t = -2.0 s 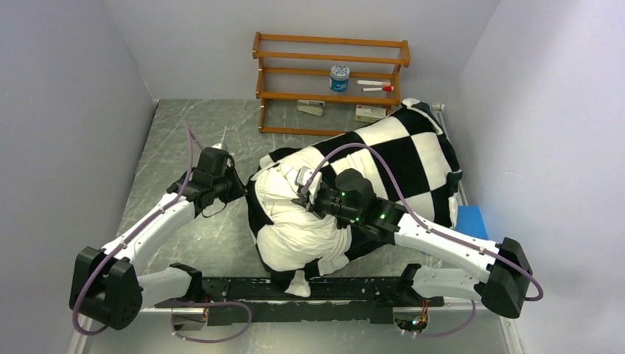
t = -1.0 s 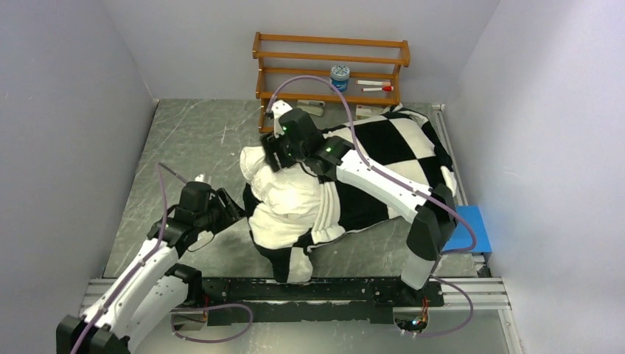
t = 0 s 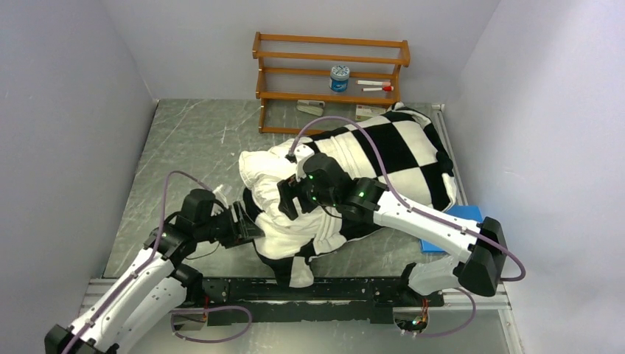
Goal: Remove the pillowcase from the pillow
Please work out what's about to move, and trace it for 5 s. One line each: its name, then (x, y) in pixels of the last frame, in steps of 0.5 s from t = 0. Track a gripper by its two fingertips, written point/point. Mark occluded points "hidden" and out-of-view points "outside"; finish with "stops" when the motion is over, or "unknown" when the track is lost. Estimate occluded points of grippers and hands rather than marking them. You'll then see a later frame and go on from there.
white pillow: (343, 184) (342, 178) (342, 177) (342, 179) (342, 179) (342, 179) (342, 180) (343, 181) (343, 179) (345, 175) (350, 173)
robot's left gripper: (253, 239)/(264, 233) (263, 232)/(263, 232) (264, 241)/(264, 241) (263, 229)/(276, 224) (271, 224)/(280, 219) (268, 232)/(269, 232) (268, 241)/(268, 240) (269, 240)/(269, 240) (267, 239)/(267, 239) (269, 232)/(270, 231) (278, 228)/(278, 228)
robot's right gripper: (279, 208)/(298, 195) (286, 177)/(286, 177) (285, 170)/(285, 170) (284, 182)/(284, 182) (286, 185)/(286, 185) (287, 175)/(287, 175) (276, 171)/(289, 164) (267, 221)/(279, 205) (263, 212)/(283, 200) (274, 190)/(274, 190) (286, 183)/(287, 183)

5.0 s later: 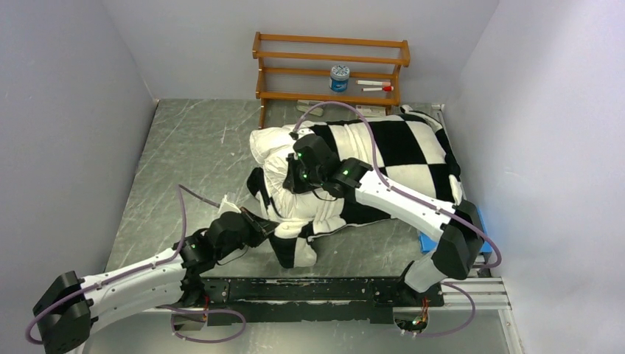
robot's left gripper: (278, 228)/(278, 228) (258, 207)/(274, 198) (261, 200)/(279, 191) (252, 196)/(270, 184) (273, 191)/(278, 189) (268, 216)/(268, 215) (271, 227)/(273, 225) (254, 227)/(269, 219) (277, 214)/(294, 211) (289, 213)/(290, 213) (277, 205)/(278, 205)
robot's right gripper: (286, 183)/(287, 182) (290, 177)/(291, 177) (292, 177)/(292, 177) (292, 178)/(292, 178) (292, 179)/(292, 179) (284, 184)/(284, 184) (277, 150)/(278, 150) (314, 205)/(330, 203) (318, 237)/(336, 243) (287, 240)/(306, 251) (293, 248)/(294, 248)

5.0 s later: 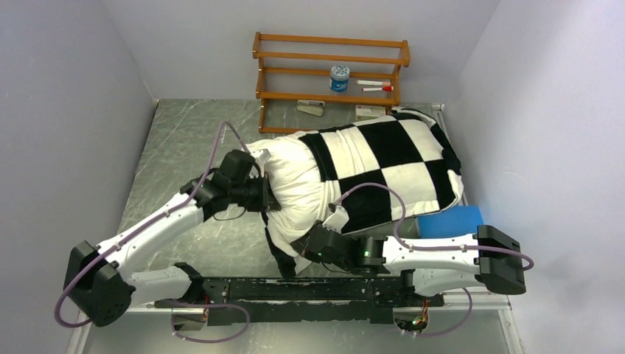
robot's left gripper: (278, 205)/(279, 205) (273, 196)/(275, 195) (261, 135)/(262, 135) (246, 202)/(264, 199) (279, 211)/(295, 211) (296, 200)/(297, 200) stops
robot's right gripper: (293, 247)/(294, 247) (297, 252)/(298, 252) (307, 269)/(307, 269) (304, 256)/(304, 256) (301, 256)/(302, 256) (301, 253)/(311, 252) (272, 239)/(291, 227) (279, 240)/(290, 230) (285, 255)/(297, 242) (282, 236)/(297, 224) (281, 246)/(292, 237)

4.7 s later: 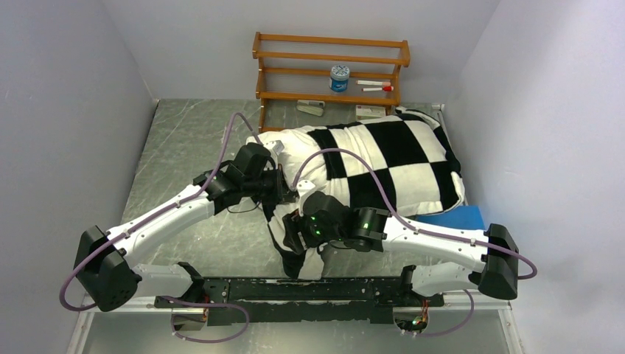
robot's left gripper: (293, 199)/(294, 199) (291, 202)/(292, 202) (289, 190)/(291, 189) (287, 183)/(288, 183) (289, 192)/(290, 191) (288, 185)/(289, 184) (282, 155)/(283, 155) (273, 162)/(274, 162) (250, 188)/(273, 184) (277, 180)/(297, 179) (295, 178)/(296, 178)
robot's right gripper: (285, 241)/(300, 229) (281, 248)/(289, 241) (291, 239)/(300, 237) (293, 234)/(305, 234) (298, 219)/(312, 230) (303, 231)/(305, 233) (329, 253)/(331, 254) (296, 234)/(313, 239) (284, 239)/(306, 244) (281, 236)/(302, 240) (276, 224)/(290, 227)

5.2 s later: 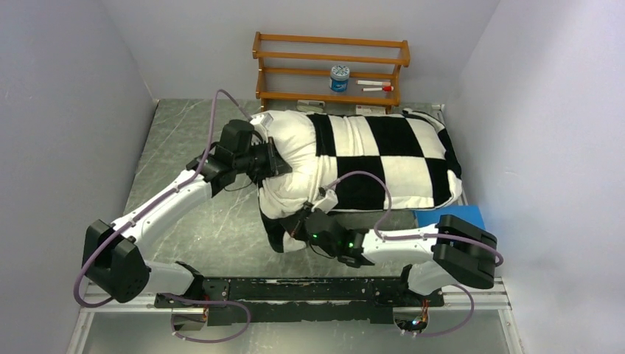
white pillow: (355, 163) (353, 168) (352, 173) (352, 174) (352, 174) (351, 175) (350, 176) (348, 181) (348, 179) (350, 174) (348, 173)
black-and-white checkered pillowcase: (368, 168) (367, 171) (366, 175) (366, 176) (366, 177) (365, 177) (364, 177) (362, 181) (362, 180) stops
robot's left gripper: (291, 170)/(292, 170) (284, 149)/(284, 149) (242, 148)/(267, 145) (273, 149)/(276, 148) (267, 148)/(268, 147) (265, 152)/(265, 152) (264, 154)/(265, 154) (261, 162)/(262, 162) (264, 159)/(265, 159) (251, 160)/(265, 155) (246, 202)/(263, 190)
robot's right gripper: (282, 220)/(283, 220) (298, 245)/(299, 245) (302, 248)/(303, 248) (298, 252)/(302, 251) (312, 224)/(332, 222) (328, 221)/(338, 221) (312, 205)/(335, 201) (264, 177)/(289, 158) (264, 202)/(290, 183) (286, 181)/(287, 181) (283, 178)/(283, 178)

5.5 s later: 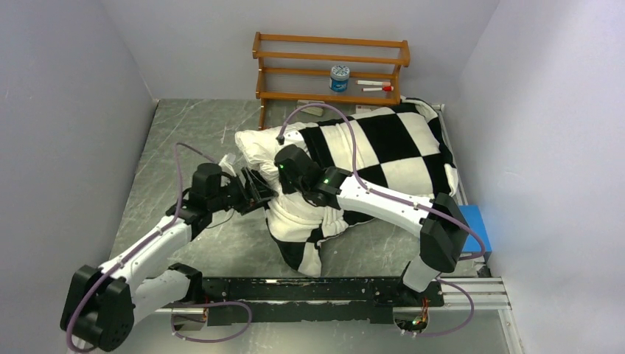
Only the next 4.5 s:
robot's left gripper: (266, 203)/(277, 194) (271, 218)/(272, 217) (277, 223)/(277, 223) (275, 223)/(275, 223) (274, 223)/(274, 223) (278, 212)/(278, 211) (281, 222)/(285, 219) (278, 236)/(286, 225) (289, 232)/(289, 232) (298, 234)/(299, 233)
robot's right gripper: (281, 180)/(282, 179) (281, 181)/(281, 180) (264, 201)/(284, 193) (265, 219)/(293, 205) (284, 203)/(294, 200) (279, 181)/(281, 180) (284, 188)/(286, 187) stops

